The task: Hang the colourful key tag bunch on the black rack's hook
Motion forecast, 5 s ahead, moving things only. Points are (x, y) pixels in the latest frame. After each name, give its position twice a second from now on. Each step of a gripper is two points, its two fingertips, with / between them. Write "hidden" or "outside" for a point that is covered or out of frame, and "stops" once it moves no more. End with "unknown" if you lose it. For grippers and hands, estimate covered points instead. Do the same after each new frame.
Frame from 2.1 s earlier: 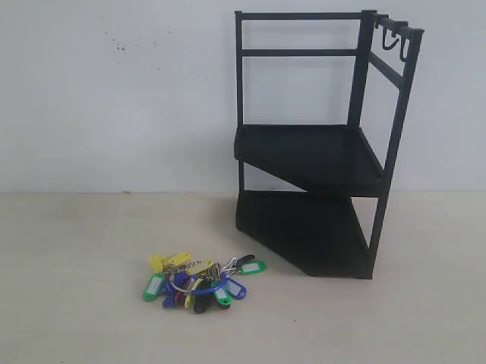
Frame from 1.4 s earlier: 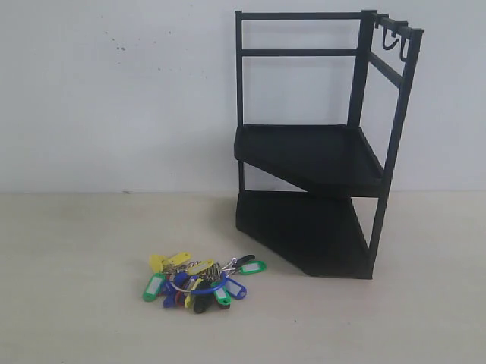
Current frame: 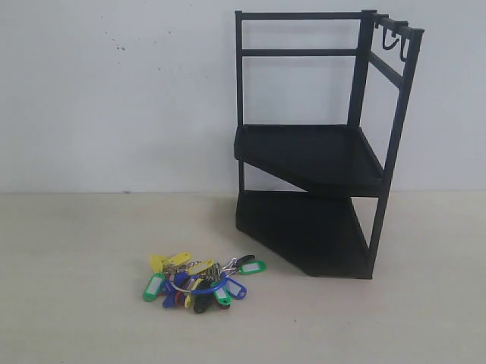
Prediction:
colourful key tag bunch: (202, 282) (202, 282) (202, 282) (202, 282) (202, 282) (202, 282) (205, 276) (210, 231) (217, 133) (211, 158) (228, 178)
robot's right gripper: outside outside (400, 281)/(400, 281) (197, 244)/(215, 225) (197, 303)/(208, 272) (194, 305)/(205, 274) (201, 287)/(203, 284) (189, 205)/(192, 203) (180, 87)/(183, 85) (213, 101)/(216, 98) (226, 106)/(230, 104)

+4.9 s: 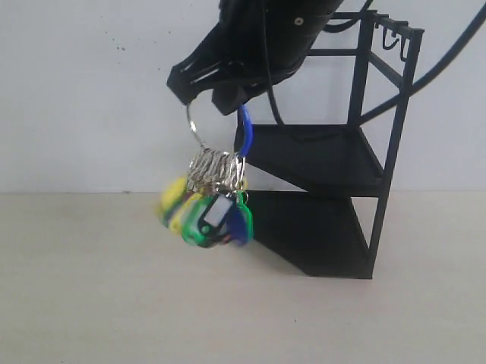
colourful key tag bunch: (212, 186) (267, 159) (297, 156) (425, 217) (452, 177) (452, 161) (441, 150) (440, 118) (413, 118) (400, 121) (396, 126)
robot's right gripper: (220, 107)/(223, 105) (255, 103)/(258, 101) (307, 71)/(311, 69) (408, 174)/(412, 174) (471, 115)/(476, 114) outside (451, 90)/(454, 89) (461, 69)/(465, 69) (429, 52)/(432, 52) (420, 67)/(423, 67) (411, 61)/(437, 63)

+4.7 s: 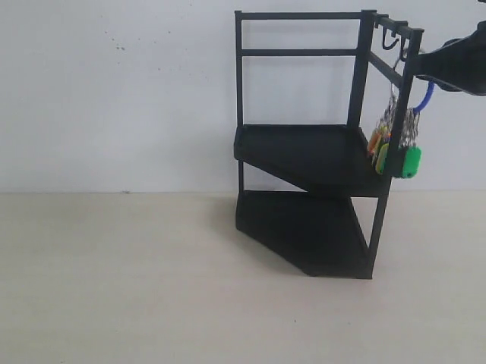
colourful key tag bunch: (399, 124) (393, 128) stops
robot's right gripper: (417, 67)/(426, 67) (444, 25)/(446, 25) (462, 159)/(463, 159) (411, 236)/(411, 236) (439, 237)/(439, 237) (436, 237)/(436, 237) outside outside stops

